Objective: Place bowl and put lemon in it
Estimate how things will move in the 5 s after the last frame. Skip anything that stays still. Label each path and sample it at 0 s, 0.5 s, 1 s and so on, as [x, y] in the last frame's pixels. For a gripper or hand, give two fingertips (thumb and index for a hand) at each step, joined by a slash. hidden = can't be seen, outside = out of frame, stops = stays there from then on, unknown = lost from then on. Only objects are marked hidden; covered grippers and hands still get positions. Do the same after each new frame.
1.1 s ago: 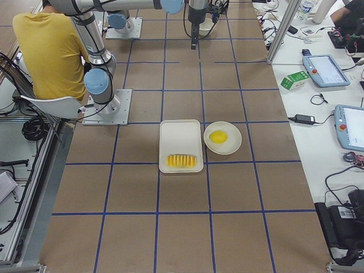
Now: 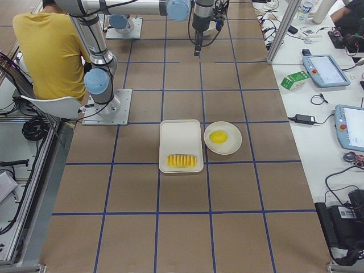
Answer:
yellow lemon: [218, 137] [218, 137] [218, 137] [218, 137] [218, 137] [217, 133] [215, 130] [214, 124] [214, 100] [213, 84] [212, 68]
white bowl: [205, 27] [205, 27] [205, 27] [205, 27] [205, 28] [205, 35] [206, 43] [206, 49] hidden hidden [202, 56]
right gripper: [196, 56]/[196, 51] [206, 84]/[206, 78] [215, 112]/[215, 105] [220, 127]/[219, 120] [224, 139]/[223, 132] [222, 137]/[221, 130] [221, 135]/[220, 129] [219, 130]/[219, 124] [219, 104]/[218, 99] [218, 88]/[217, 83] [217, 73]/[217, 67]
left gripper: outside outside [205, 20]/[205, 17] [204, 22]/[204, 20] [204, 26]/[204, 23] [204, 32]/[204, 30] [204, 39]/[204, 37] [204, 46]/[204, 44] [201, 52]/[201, 49] outside outside

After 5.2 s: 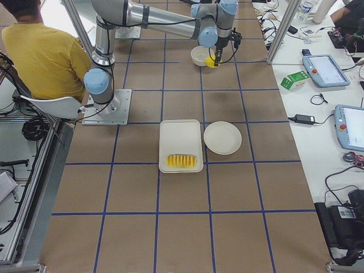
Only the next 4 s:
yellow lemon: [212, 61] [208, 53] [205, 50] [203, 53] [202, 56] stops
right gripper: [216, 66]/[216, 61] [210, 58]/[210, 53] [206, 54]/[206, 50] [203, 57]/[203, 53] [202, 59]/[202, 55] [201, 59]/[201, 54] [199, 56]/[199, 52] [198, 54]/[198, 49] [193, 52]/[193, 47]
human hand on the right: outside outside [66, 51]/[64, 47] outside outside [13, 27]/[10, 20] [18, 32]/[16, 25] [24, 37]/[22, 30] [27, 39]/[25, 32]

